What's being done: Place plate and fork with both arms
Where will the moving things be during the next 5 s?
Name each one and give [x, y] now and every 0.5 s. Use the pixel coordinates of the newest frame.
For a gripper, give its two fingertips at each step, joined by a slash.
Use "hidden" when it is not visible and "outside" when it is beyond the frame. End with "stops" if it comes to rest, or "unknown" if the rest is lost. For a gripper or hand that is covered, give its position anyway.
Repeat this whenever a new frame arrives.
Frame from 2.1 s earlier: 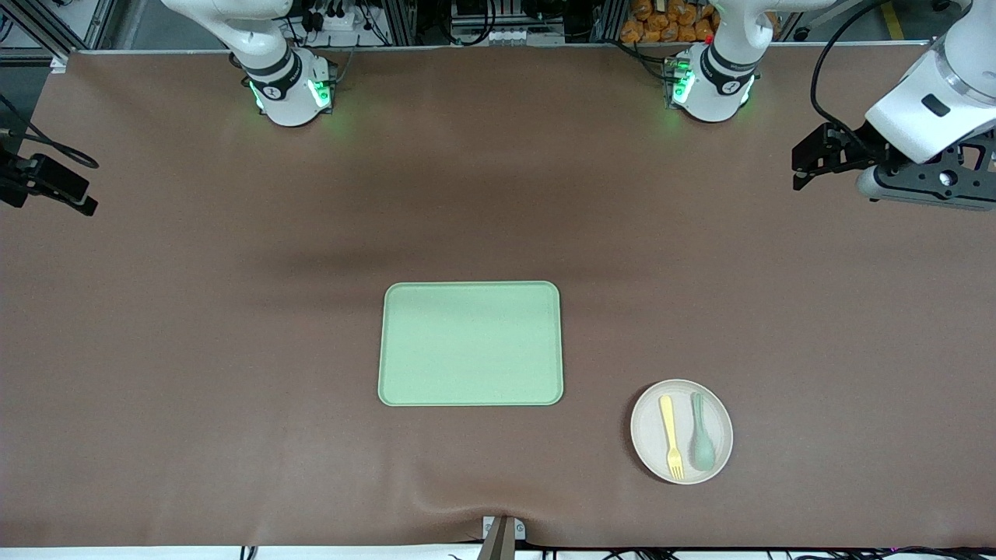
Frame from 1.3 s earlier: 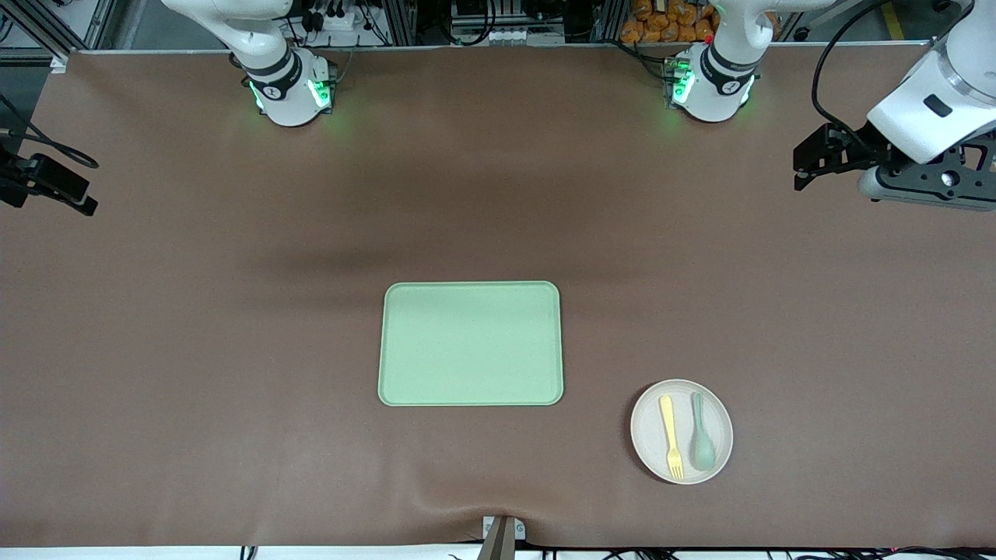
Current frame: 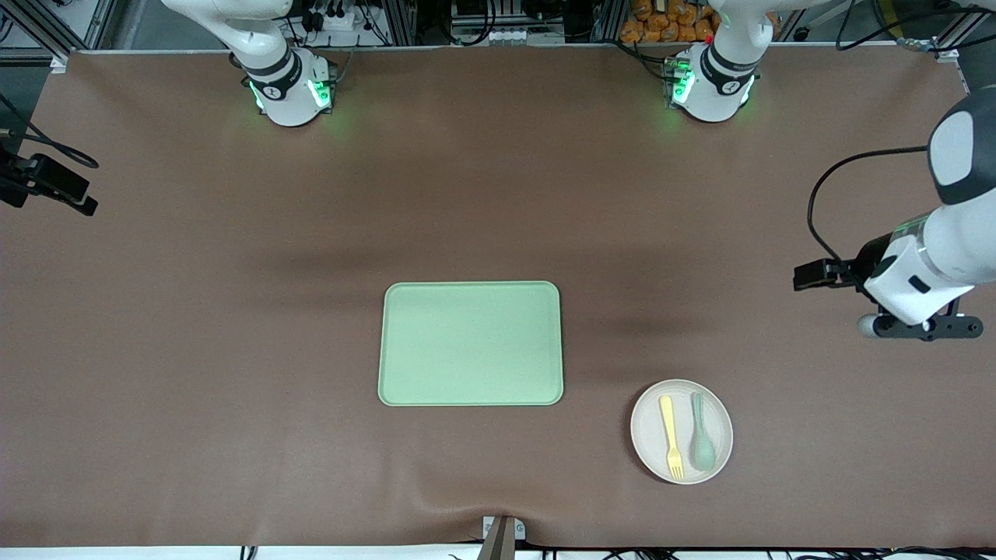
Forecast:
beige round plate: [682, 431] [682, 431] [682, 431] [682, 431] [682, 431] [682, 431] [682, 431] [684, 427] [665, 417] [604, 393] [524, 360]
yellow fork: [671, 437] [671, 437] [671, 437] [671, 437] [671, 437] [671, 437] [671, 437] [673, 432] [653, 422] [592, 398] [513, 366]
green spoon: [702, 432] [702, 432] [702, 432] [702, 432] [702, 432] [702, 432] [702, 432] [705, 430] [688, 421] [629, 395] [549, 360]
robot's left gripper: [797, 286]/[854, 286] [767, 331]/[817, 328] [749, 369]/[795, 366] [735, 399]/[778, 397] [724, 413]/[767, 411] [713, 420]/[755, 420] [717, 423]/[743, 421] [730, 427]/[733, 427] [721, 413]/[723, 413] [664, 393]/[667, 392] [571, 352]/[573, 351]

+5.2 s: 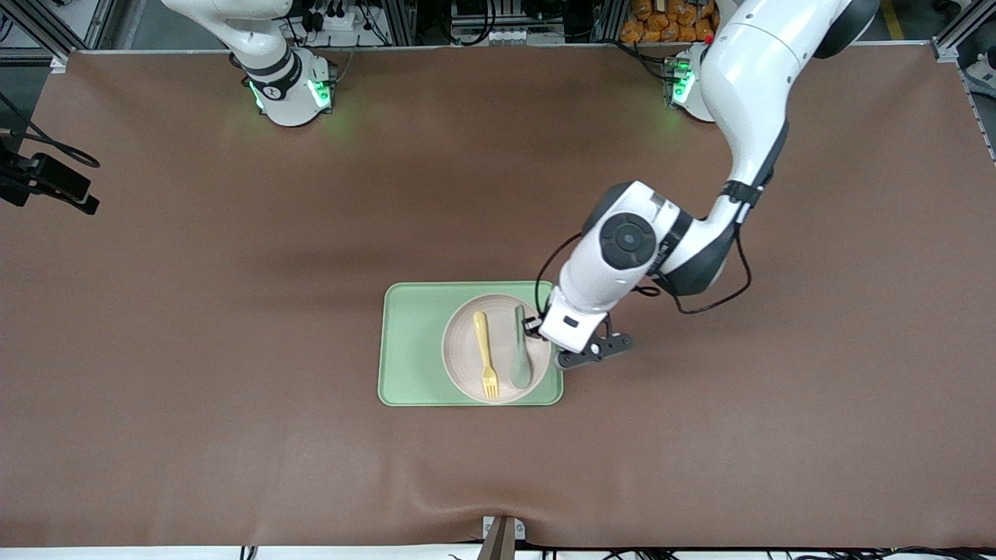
beige round plate: [496, 348] [475, 344] stops
yellow fork: [486, 355] [464, 352] [465, 352] [464, 348] stops
green spoon: [521, 348] [496, 346] [496, 349] [494, 349] stops
robot's left gripper: [544, 336]/[546, 335] [518, 333]/[520, 333] [522, 345]/[524, 345] [517, 339]/[519, 339] [504, 341]/[534, 339] [577, 355]/[623, 344] [685, 334]/[738, 319] [746, 259]/[809, 251] [788, 202]/[855, 204] [826, 158]/[895, 159] [839, 147]/[909, 150]
robot's right gripper: [28, 201]/[94, 209] [30, 201]/[95, 209] [40, 205]/[104, 212] [84, 228]/[145, 232] [117, 234]/[178, 234] [155, 242]/[213, 246] [261, 268]/[313, 281] [329, 289]/[377, 303] [385, 302]/[428, 318] [423, 316]/[460, 331] [443, 324]/[474, 339]

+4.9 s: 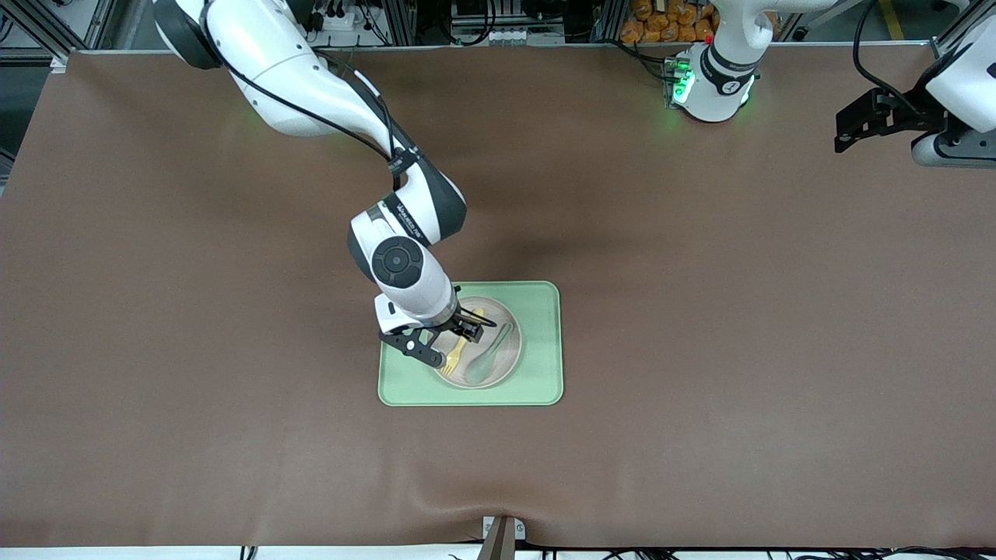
yellow fork: [462, 341] [462, 341] [462, 341] [462, 341] [462, 341] [462, 341] [460, 341] [454, 344] [440, 348] [428, 347] [417, 346]
robot's left gripper: [838, 148]/[909, 151] [838, 152]/[909, 155] [834, 180]/[903, 184] [833, 182]/[902, 185] [828, 183]/[897, 186] stops
robot's right gripper: [439, 322]/[469, 337] [454, 326]/[477, 337] [454, 326]/[475, 336] [454, 328]/[471, 336] [455, 329]/[470, 337] [456, 332]/[469, 338] [460, 335]/[466, 338] [458, 335]/[465, 339] [437, 345]/[444, 347] [395, 346]/[403, 347] [404, 341]/[412, 341]

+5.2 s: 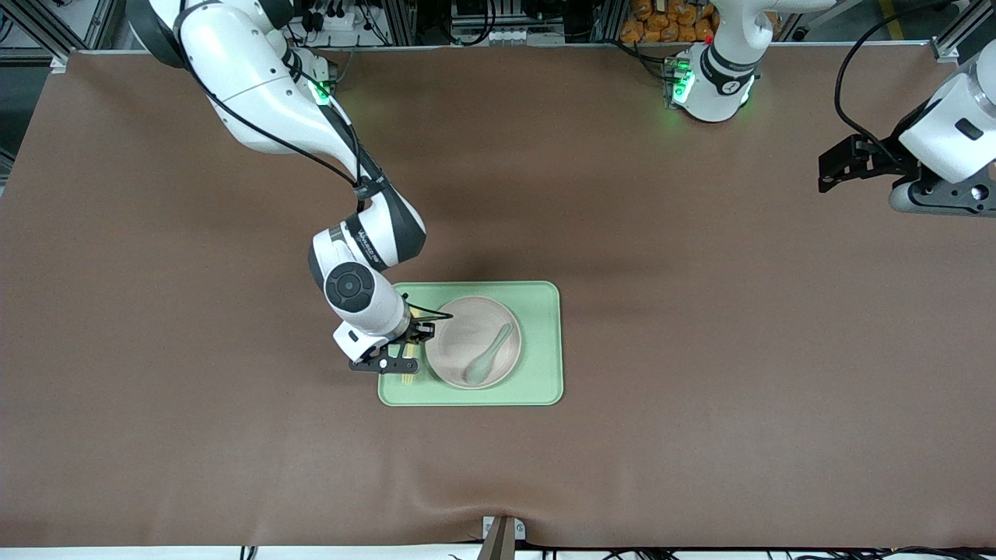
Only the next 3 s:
robot's right gripper: [406, 340]/[414, 340] [406, 339]/[413, 339] [394, 339]/[419, 340] [366, 335]/[399, 337] [316, 315]/[364, 320] [243, 299]/[292, 311] [152, 280]/[203, 293]

